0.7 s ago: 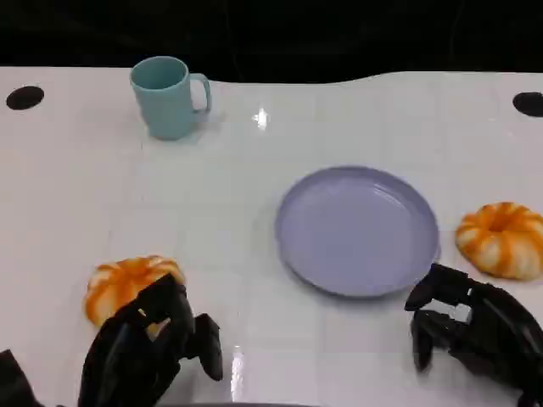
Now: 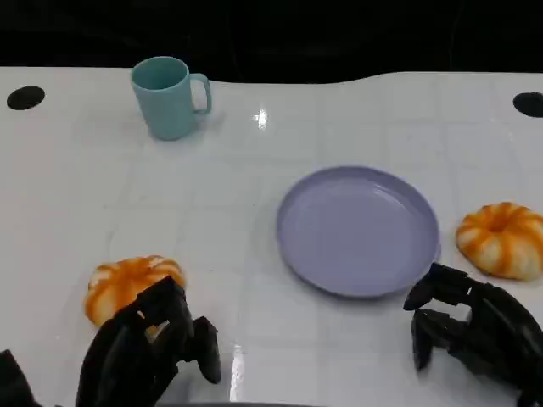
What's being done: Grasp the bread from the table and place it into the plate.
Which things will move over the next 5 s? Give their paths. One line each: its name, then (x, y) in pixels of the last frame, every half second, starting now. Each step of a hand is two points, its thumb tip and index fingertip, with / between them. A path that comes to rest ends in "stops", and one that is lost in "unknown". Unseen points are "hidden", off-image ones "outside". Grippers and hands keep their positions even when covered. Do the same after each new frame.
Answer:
orange striped bread: (135, 297) (135, 297) (135, 297) (135, 297) (135, 297) (135, 297) (137, 295) (144, 286) (152, 264) (170, 235) (234, 200)
left robot hand: (215, 381)/(187, 329) (208, 366)/(195, 303) (202, 350)/(203, 277) (190, 341)/(206, 256) (159, 353)/(187, 254) (142, 349)/(169, 262) (131, 343)/(157, 268) (134, 324)/(160, 267) (140, 296)/(167, 247) (156, 265)/(182, 219) (216, 232)/(241, 185)
right robot hand: (420, 369)/(406, 308) (421, 369)/(406, 308) (422, 369)/(407, 308) (423, 370)/(408, 309) (423, 374)/(408, 315) (423, 377)/(410, 318) (423, 378)/(409, 320) (423, 377)/(409, 320) (421, 376)/(407, 318) (417, 374)/(404, 316) (412, 376)/(400, 319)

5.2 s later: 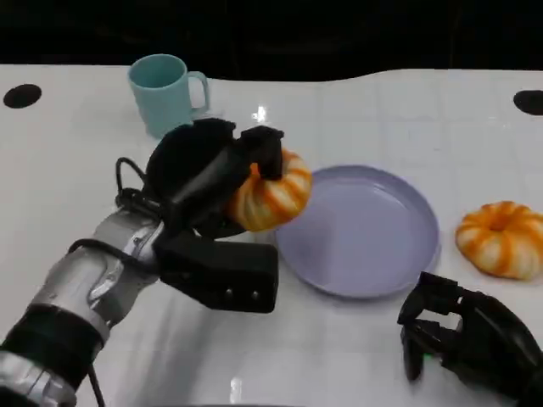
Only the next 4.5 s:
orange striped bread: (267, 191) (356, 188) (370, 203) (363, 228) (360, 238) stops
left robot hand: (248, 225)/(273, 177) (328, 219)/(362, 173) (346, 229)/(380, 190) (348, 242)/(376, 180) (341, 250)/(367, 171) (327, 256)/(353, 165) (297, 270)/(321, 187) (270, 307)/(261, 263) (235, 378)/(206, 324) (232, 375)/(200, 321)
right robot hand: (412, 379)/(400, 322) (413, 376)/(402, 318) (414, 376)/(404, 318) (413, 380)/(400, 322) (413, 382)/(399, 324) (414, 382)/(399, 323) (415, 380)/(400, 321) (415, 378)/(400, 320) (416, 386)/(400, 326) (425, 387)/(410, 327)

